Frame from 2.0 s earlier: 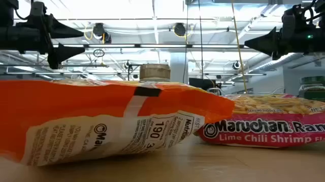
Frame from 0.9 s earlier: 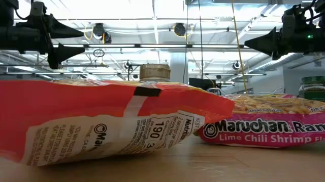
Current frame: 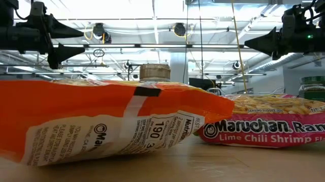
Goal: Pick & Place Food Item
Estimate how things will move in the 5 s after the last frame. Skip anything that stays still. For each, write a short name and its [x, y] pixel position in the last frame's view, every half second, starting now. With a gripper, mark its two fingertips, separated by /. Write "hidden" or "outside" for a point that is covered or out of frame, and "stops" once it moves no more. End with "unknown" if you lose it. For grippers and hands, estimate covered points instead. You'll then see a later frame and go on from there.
robot's left gripper: [87, 49]/[85, 34] [87, 49]/[85, 34] [87, 49]/[85, 34] [87, 49]/[85, 34] [87, 49]/[85, 34] [86, 47]/[85, 32] [80, 38]/[79, 20] [83, 21]/[82, 3] [100, 36]/[101, 21] [134, 28]/[138, 11] [146, 42]/[152, 25]
robot's right gripper: [243, 55]/[243, 55] [243, 60]/[243, 60] [233, 44]/[233, 44] [211, 17]/[211, 17] [208, 15]/[208, 15] [203, 22]/[203, 22] [203, 18]/[203, 18] [204, 14]/[204, 14] [205, 14]/[205, 14] [204, 14]/[204, 14] [204, 7]/[204, 8]

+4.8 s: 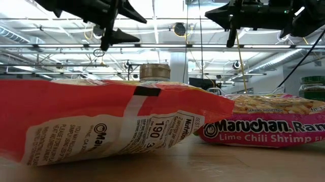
robot's left gripper: [142, 40]/[148, 22] [149, 41]/[155, 29] [141, 44]/[146, 31] [143, 37]/[146, 21] [145, 19]/outside [151, 14]/outside [153, 40]/[151, 25] [157, 44]/[157, 29] [160, 37]/[160, 30] [163, 36]/[163, 28] [163, 53]/[165, 33]
robot's right gripper: [204, 14]/[204, 14] [195, 2]/[194, 9] [195, 16]/[195, 24] [194, 22]/[195, 31] [195, 26]/[196, 34] [196, 27]/[196, 35] [199, 34]/[200, 42] [200, 38]/[201, 45] [200, 38]/[201, 45] [200, 38]/[201, 45] [201, 46]/[203, 51]

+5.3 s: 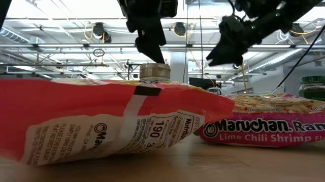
spice jar with brown cap: [155, 96] [155, 96] [155, 96] [159, 76] [159, 44] [140, 28] [127, 40] [117, 62] [107, 85] [95, 82] [100, 87]
robot's left gripper: [163, 64]/[163, 44] [164, 67]/[161, 54] [159, 85]/[156, 77] [158, 82]/[159, 74] [156, 36]/[155, 24] [136, 22]/[137, 12] [123, 36]/[127, 31] [108, 72]/[114, 68] [106, 81]/[112, 79] [93, 79]/[101, 76] [100, 81]/[108, 79]
robot's right gripper: [207, 61]/[209, 67] [207, 65]/[210, 71] [207, 65]/[210, 72] [207, 65]/[210, 72] [207, 65]/[210, 72] [207, 65]/[210, 72] [207, 65]/[210, 72] [207, 66]/[211, 73] [209, 69]/[214, 73] [211, 69]/[217, 74] [212, 71]/[219, 75]

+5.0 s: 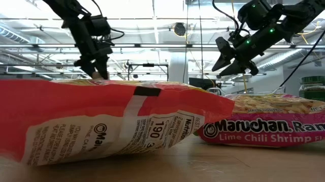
robot's left gripper: [100, 81]/[108, 79] [112, 89]/[120, 88] [117, 92]/[124, 91] [118, 95]/[124, 94] [118, 96]/[125, 95] [116, 96]/[126, 95] [117, 80]/[126, 78] [119, 41]/[129, 36] outside outside [117, 18]/outside
robot's right gripper: [212, 71]/[219, 75] [213, 73]/[219, 77] [214, 75]/[220, 79] [214, 75]/[220, 79] [213, 75]/[219, 79] [213, 75]/[219, 79] [213, 75]/[219, 79] [211, 72]/[218, 77] [207, 63]/[213, 69] stops

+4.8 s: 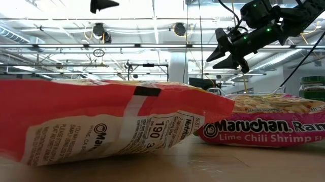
robot's left gripper: [120, 4]/outside [110, 34]/[116, 17] [98, 55]/[106, 42] [100, 64]/[107, 51] [122, 85]/[132, 67] [124, 85]/[129, 78] [123, 97]/[129, 90] [123, 108]/[132, 100] [125, 109]/[134, 101] [130, 119]/[139, 112] [135, 115]/[135, 114]
robot's right gripper: [207, 61]/[212, 67] [207, 62]/[213, 68] [207, 62]/[213, 68] [206, 62]/[211, 68] [206, 64]/[212, 70] [208, 68]/[214, 73] [208, 68]/[214, 73] [208, 68]/[214, 73] [208, 68]/[214, 73] [211, 73]/[216, 79] [212, 71]/[217, 78]

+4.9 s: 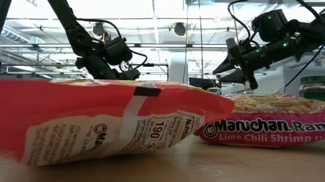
yellow ramen packet: hidden hidden [155, 54] [157, 42] [157, 41] [158, 42] [159, 43] [159, 44] [160, 40] [160, 35] [159, 28]
robot's left gripper: [133, 117]/[136, 114] [138, 89]/[138, 89] [150, 36]/[150, 35] [153, 24]/[153, 24] [153, 22]/[153, 22] [154, 22]/[154, 22] [154, 23]/[154, 22] [151, 27]/[150, 23] [141, 23]/[140, 16] [140, 23]/[139, 15] [140, 22]/[138, 13]
robot's right gripper: [213, 73]/[218, 80] [206, 55]/[209, 63] [189, 17]/[191, 22] [165, 10]/[166, 19] [158, 11]/[159, 22] [159, 14]/[159, 20] [159, 17]/[159, 17] [159, 19]/[159, 19] [162, 18]/[162, 18] [161, 8]/[161, 8] [162, 2]/[162, 2]

